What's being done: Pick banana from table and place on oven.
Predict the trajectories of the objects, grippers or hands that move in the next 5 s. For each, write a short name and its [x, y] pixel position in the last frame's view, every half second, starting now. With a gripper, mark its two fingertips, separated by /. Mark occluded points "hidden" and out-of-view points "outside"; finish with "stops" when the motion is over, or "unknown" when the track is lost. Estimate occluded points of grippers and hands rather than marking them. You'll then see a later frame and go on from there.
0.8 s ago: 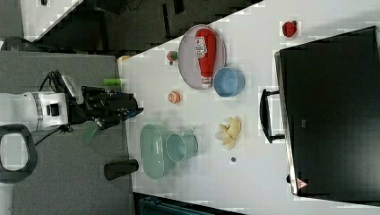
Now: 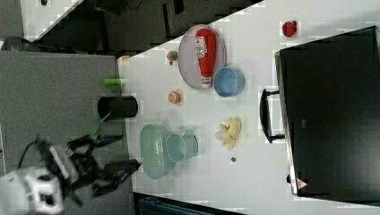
plush peeled banana: [230, 132] [230, 132] [230, 132] [229, 129] [227, 124] [215, 120] [184, 117] [209, 121] [271, 130] [321, 138] [322, 139]
black robot gripper: [124, 137]/[141, 165] [158, 129]/[173, 153] [192, 121]/[206, 142] [210, 119]/[221, 134] [216, 119]/[224, 129] [210, 119]/[216, 125] [180, 116]/[186, 123] [204, 121]/[211, 129] [263, 131]/[272, 140] [309, 135]/[321, 148] [287, 110]/[308, 135]

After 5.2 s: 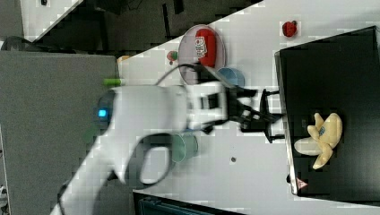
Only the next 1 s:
black robot gripper: [258, 93]/[283, 116] [193, 106]/[215, 131] [129, 119]/[146, 146]

